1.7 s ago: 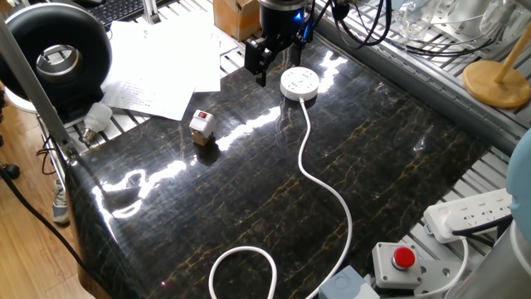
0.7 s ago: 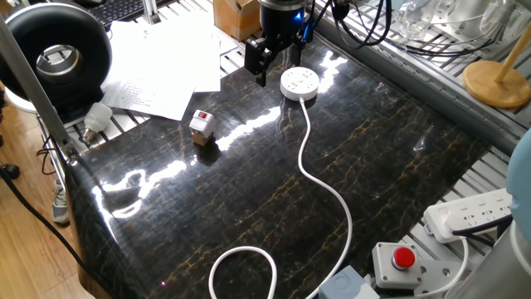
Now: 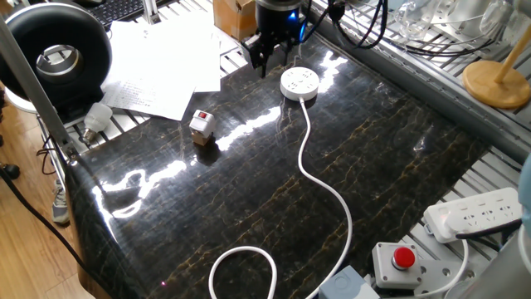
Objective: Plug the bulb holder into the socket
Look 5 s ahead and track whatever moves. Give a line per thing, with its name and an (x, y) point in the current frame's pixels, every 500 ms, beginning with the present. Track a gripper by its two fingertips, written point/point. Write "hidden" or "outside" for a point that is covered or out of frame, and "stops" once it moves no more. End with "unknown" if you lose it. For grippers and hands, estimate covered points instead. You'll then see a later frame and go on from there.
gripper: (271, 70)/(272, 70) (266, 62)/(266, 61) (266, 62)/(266, 62) (252, 54)/(252, 53) (226, 70)/(227, 69) (221, 85)/(221, 85) (226, 82)/(226, 82) (229, 80)/(229, 80) (237, 74)/(237, 74) (223, 92)/(215, 71) (215, 104)/(194, 77)

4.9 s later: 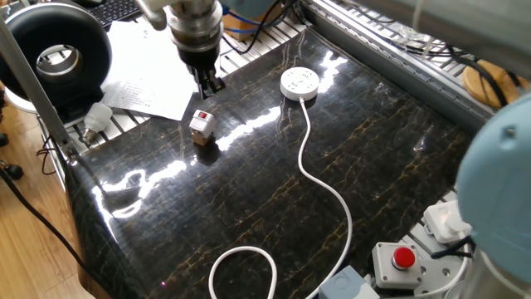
gripper: (216, 105)/(195, 77) (196, 89)/(196, 89) (202, 97)/(201, 97) (215, 107)/(200, 96) (207, 104)/(187, 93) (207, 107)/(185, 97) (212, 115)/(190, 105) (214, 119)/(191, 110) (215, 123)/(192, 113) (216, 125)/(193, 116) (216, 126)/(194, 117)

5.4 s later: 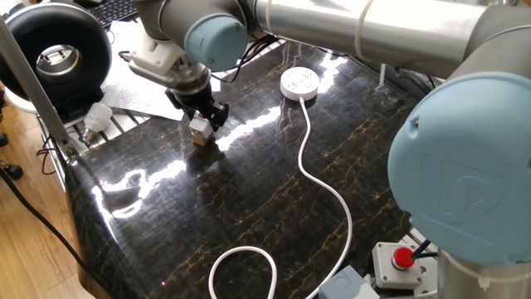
white bulb holder with red switch: (202, 123) (202, 123) (202, 123) (202, 123) (202, 111) (214, 86) (207, 82) (205, 78) (228, 72) (236, 69) (233, 71)
gripper: (216, 128)/(195, 119) (217, 128)/(196, 119) (217, 128)/(197, 119) (207, 124)/(206, 124) (206, 113)/(206, 113) (219, 86)/(218, 85) (207, 83)/(207, 83) (200, 82)/(200, 81) (223, 74)/(223, 74) (233, 71)/(233, 71) (229, 72)/(230, 72)

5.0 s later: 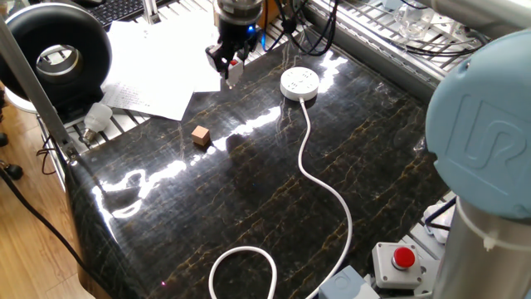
white bulb holder with red switch: (233, 71) (266, 56) (274, 56) (280, 54) (299, 53) (314, 58) (315, 64) (314, 68) stops
gripper: (230, 72)/(231, 72) (262, 59)/(262, 58) (269, 58)/(270, 58) (270, 56)/(271, 56) (299, 52)/(300, 52) (311, 59)/(312, 59) (312, 66)/(313, 66) (311, 70)/(312, 69) stops

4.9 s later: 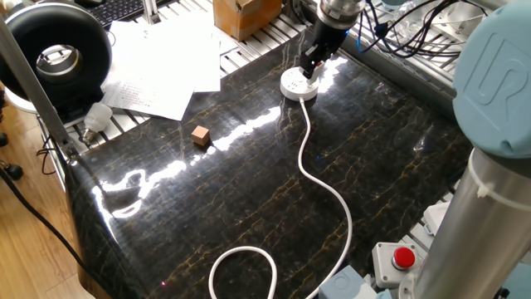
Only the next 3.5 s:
gripper: (310, 72)/(310, 72) (310, 72)/(310, 72) (305, 72)/(306, 72) (302, 72)/(303, 71) (295, 72)/(311, 58) (298, 63)/(307, 53) (288, 51)/(288, 50) (273, 52)/(274, 51)

